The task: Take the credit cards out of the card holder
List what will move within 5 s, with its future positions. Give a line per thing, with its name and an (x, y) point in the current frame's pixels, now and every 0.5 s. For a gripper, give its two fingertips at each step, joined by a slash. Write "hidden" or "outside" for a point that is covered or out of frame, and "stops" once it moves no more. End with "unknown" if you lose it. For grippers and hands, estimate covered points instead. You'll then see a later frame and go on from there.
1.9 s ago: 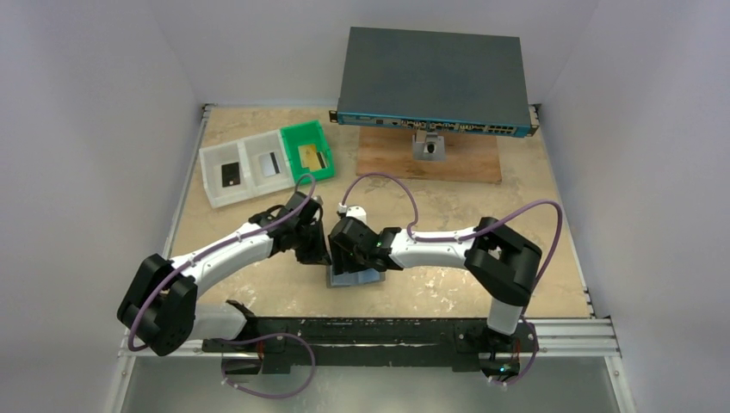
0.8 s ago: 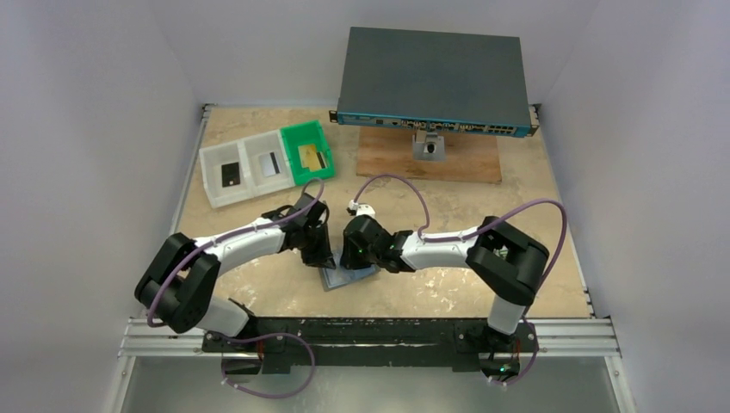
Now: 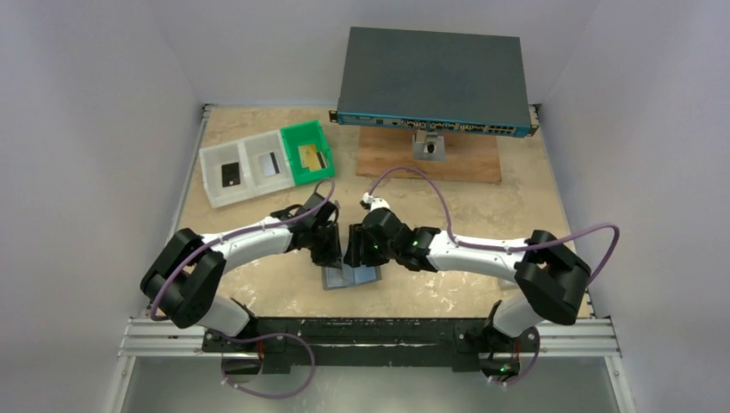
robot's left gripper: (344, 266)/(346, 266) (363, 261)/(364, 261) (360, 257)/(362, 257) (332, 260)/(334, 259) (330, 266)/(331, 266) (339, 264)/(340, 264) (328, 261)/(329, 261) (330, 266)/(330, 266) (334, 265)/(335, 265) stops
robot's right gripper: (346, 259)/(361, 257) (367, 253)/(383, 252) (366, 259)/(380, 258) (349, 263)/(361, 262) (343, 268)/(353, 267) (342, 268)/(350, 268) (343, 267)/(351, 268) (344, 268)/(351, 268) (349, 267)/(355, 268) (356, 270)/(358, 271) (355, 271)/(355, 272)

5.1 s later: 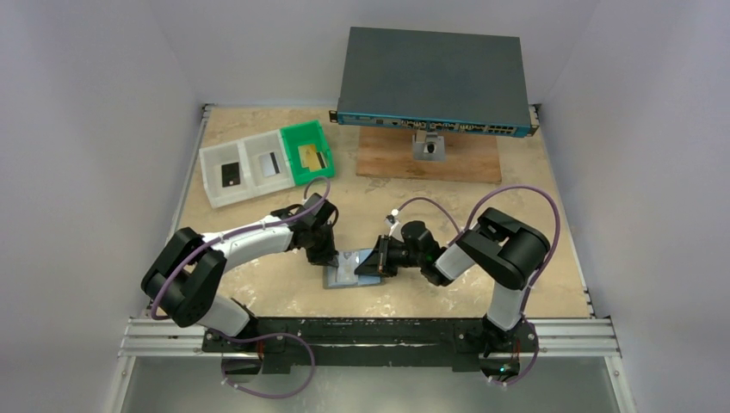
silver credit card: (349, 268) (352, 267) (355, 267) (365, 265) (370, 253) (362, 235) (358, 227) (342, 216) (299, 192) (281, 176) (267, 163)
robot's left gripper: (336, 264)/(337, 264) (335, 264)/(336, 263) (335, 263)/(336, 263) (336, 263)/(336, 263) (333, 260)/(335, 260) (339, 236)/(351, 234) (349, 233)/(357, 232) (352, 230)/(352, 229) (300, 196)/(301, 196) (270, 153)/(271, 152) (266, 153)/(269, 152)
robot's right gripper: (355, 271)/(356, 271) (360, 270)/(361, 271) (356, 266)/(360, 268) (367, 264)/(368, 265) (373, 256)/(374, 256) (365, 236)/(366, 237) (360, 228)/(360, 228) (358, 225)/(368, 232) (371, 221)/(392, 225) (385, 225)/(411, 227) (388, 226)/(415, 229)

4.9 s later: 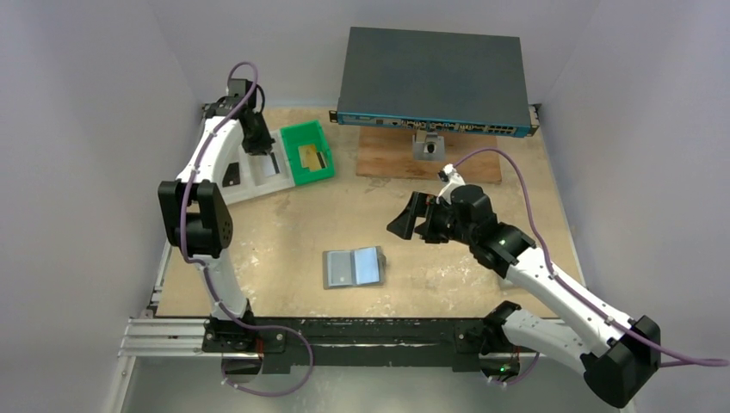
robot's left gripper: (267, 153)/(269, 152) (260, 156)/(272, 152) (275, 185)/(291, 180) (294, 229)/(311, 227) (301, 253)/(316, 250) (300, 253)/(315, 250) (311, 257)/(321, 254) (331, 266)/(333, 265) (333, 265)/(334, 265) (337, 265)/(338, 265) (340, 266)/(340, 266)
robot's right gripper: (388, 226)/(415, 229) (386, 228)/(413, 231) (367, 248)/(395, 249) (341, 264)/(370, 261) (334, 266)/(356, 264) (332, 265)/(347, 263) (338, 265)/(341, 264) (340, 268)/(342, 267) (343, 270)/(345, 270) (344, 265)/(355, 265) (341, 271)/(351, 270)

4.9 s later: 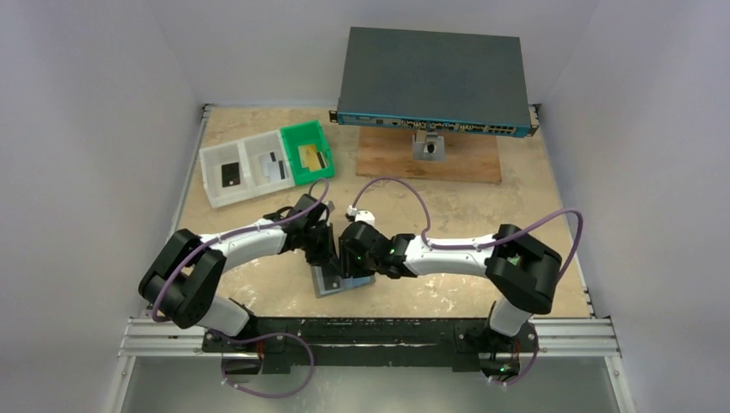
black credit card: (331, 275) (333, 275) (336, 275) (339, 276) (340, 276) (340, 276) (340, 276) (341, 276) (343, 275) (346, 274) (350, 274)
robot's left gripper: (340, 266)/(340, 266) (337, 268)/(338, 268) (332, 269)/(333, 269) (345, 271)/(346, 271) (354, 268)/(354, 268) (367, 266)/(368, 266) (333, 264)/(333, 263) (331, 274)/(331, 274) (331, 273)/(332, 273) (333, 272)/(334, 272) (340, 272)/(341, 272)
robot's right gripper: (340, 270)/(350, 269) (350, 272)/(353, 271) (356, 273)/(358, 273) (353, 271)/(355, 272) (353, 258)/(366, 260) (365, 257)/(377, 258) (346, 272)/(355, 272) stops

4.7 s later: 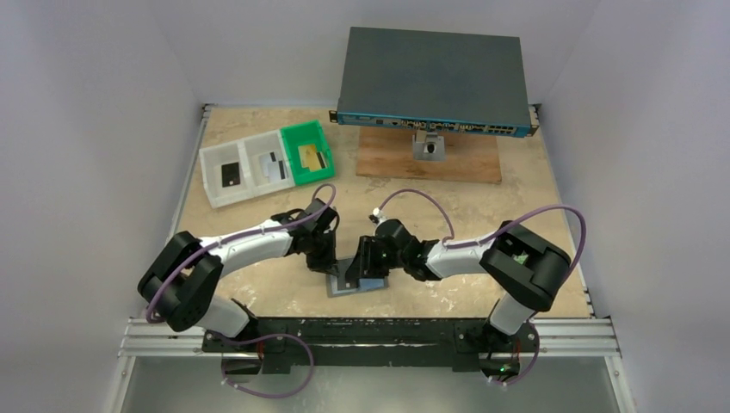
black credit card: (348, 274) (352, 274) (354, 274) (354, 273) (357, 273) (359, 272) (361, 269) (365, 262) (367, 254) (362, 245) (352, 238)
robot's left gripper: (337, 272)/(338, 272) (341, 272)/(342, 272) (343, 272)/(344, 272) (343, 272)/(344, 272) (343, 271)/(344, 271) (343, 271)/(344, 271) (343, 271)/(344, 271) (341, 270)/(342, 270) (334, 249)/(347, 247) (340, 245)/(354, 242) (353, 241)/(355, 240)
robot's right gripper: (346, 275)/(353, 275) (350, 273)/(357, 275) (358, 273)/(362, 275) (361, 275)/(362, 276) (367, 273)/(367, 274) (358, 268)/(363, 271) (367, 268)/(368, 269) (374, 261)/(375, 261) (371, 253)/(372, 254) (364, 241)/(364, 242) (359, 236)/(359, 236)

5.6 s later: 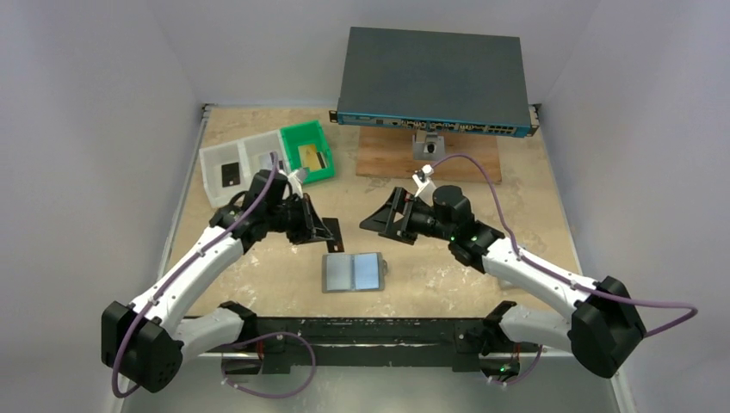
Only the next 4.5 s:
black credit card: (333, 235) (293, 211) (254, 187) (229, 173) (227, 176) (226, 180) hidden (226, 181) stops
robot's left gripper: (332, 237)/(333, 237) (282, 196)/(283, 196) (232, 164)/(233, 164) (218, 169)/(218, 169) (220, 164)/(222, 164) (217, 166)/(237, 159) (254, 203)/(277, 194) (294, 239)/(317, 235) (296, 252)/(319, 248) (300, 258)/(322, 253)
robot's right gripper: (361, 224)/(379, 232) (373, 228)/(397, 234) (377, 231)/(402, 236) (378, 233)/(404, 237) (378, 235)/(404, 238) (379, 235)/(406, 239) (369, 245)/(397, 246) (346, 253)/(376, 252) (336, 261)/(363, 259) (330, 272)/(350, 269)

